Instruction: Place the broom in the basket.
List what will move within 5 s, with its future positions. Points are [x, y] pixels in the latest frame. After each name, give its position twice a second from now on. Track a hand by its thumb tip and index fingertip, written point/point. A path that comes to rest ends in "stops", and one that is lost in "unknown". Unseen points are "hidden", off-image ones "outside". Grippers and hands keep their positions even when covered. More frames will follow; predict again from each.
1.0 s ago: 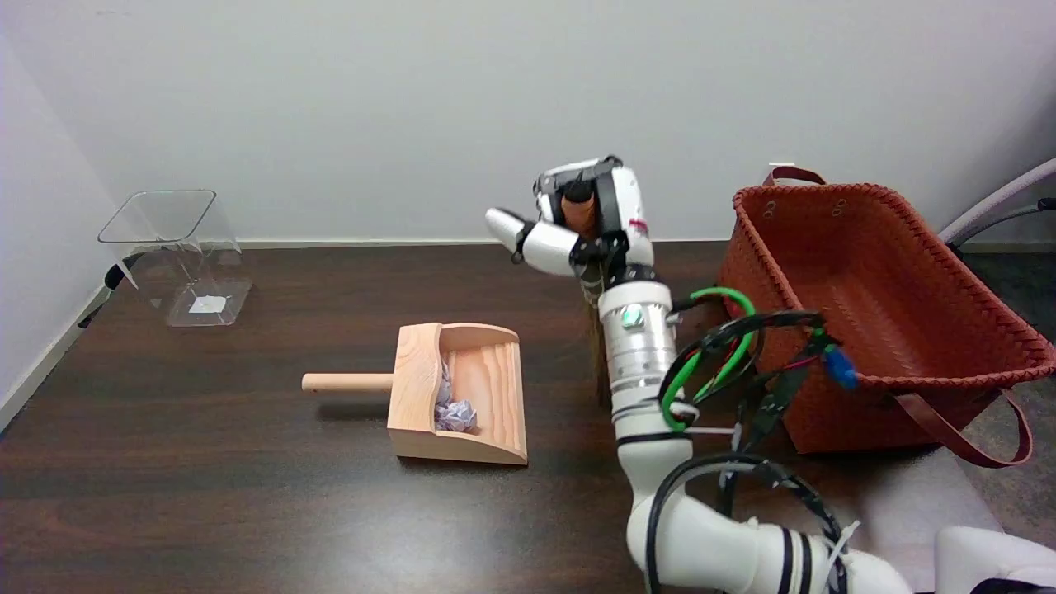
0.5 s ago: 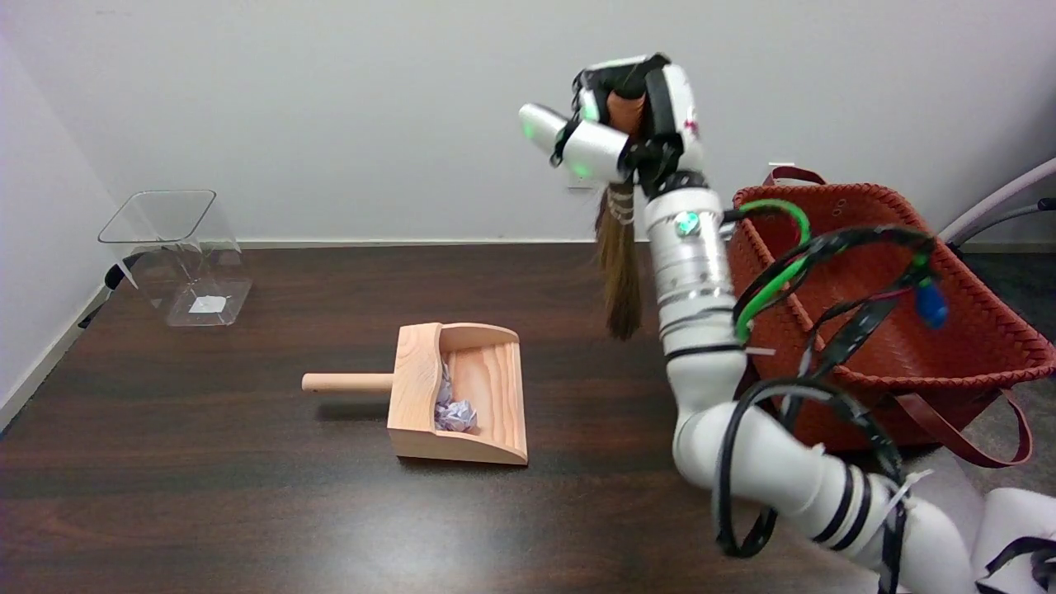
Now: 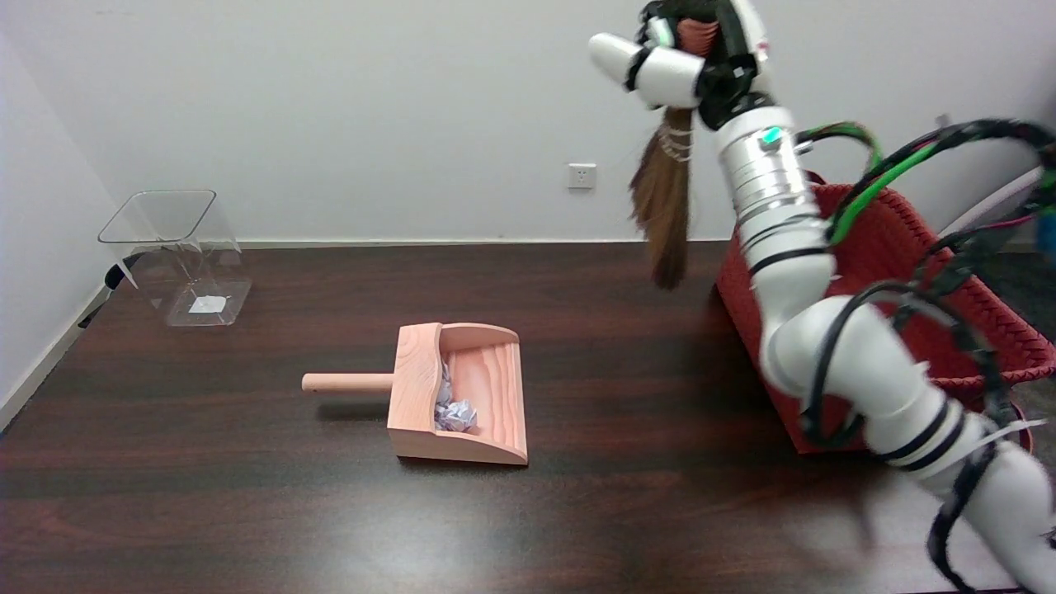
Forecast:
straw hand broom: [670, 158] [779, 135] [801, 151] [824, 166] [846, 182] [861, 158] [858, 174] [857, 190] [858, 201] [857, 214] [843, 237]
right robot hand: [594, 45]/[652, 31] [726, 13]/[782, 2] [760, 26]/[816, 15] [793, 40]/[849, 28] [827, 53]/[883, 41] [883, 5]/[934, 0] [889, 23]/[943, 17] [888, 44]/[939, 41] [882, 60]/[935, 57] [870, 82]/[923, 78] [829, 127]/[882, 119]

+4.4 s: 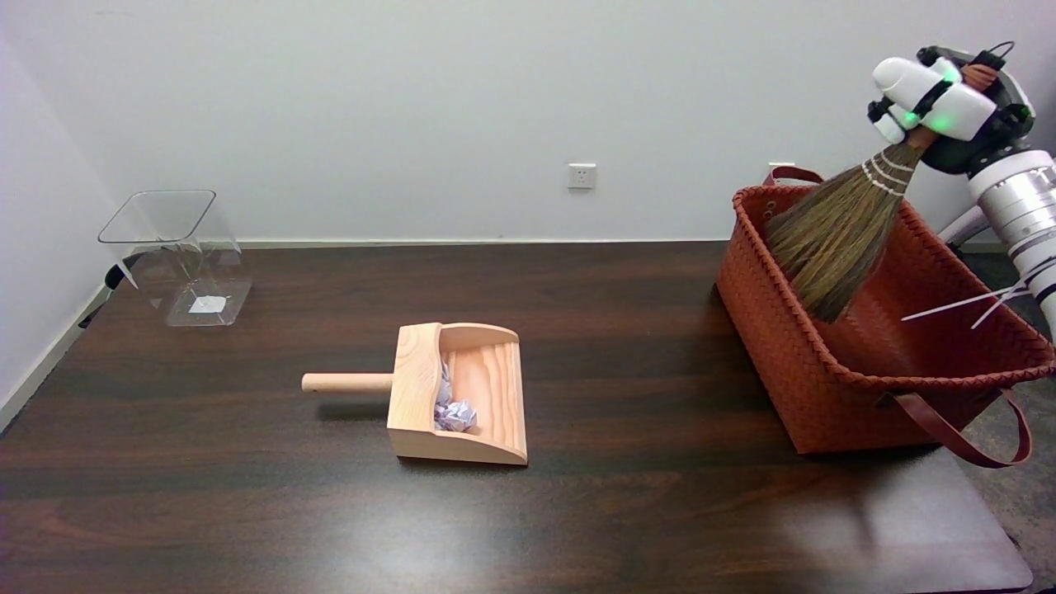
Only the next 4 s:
straw hand broom: [860, 210] [846, 233] [833, 256] [820, 276] [812, 285] [804, 295] [799, 305] stops
right robot hand: [878, 73]/[931, 69] [837, 118]/[890, 111] [796, 163]/[850, 152] [764, 202]/[812, 189] [761, 216]/[780, 210] [759, 230]/[749, 232] [776, 262]/[724, 195] [792, 251]/[744, 163] [828, 208]/[795, 120]

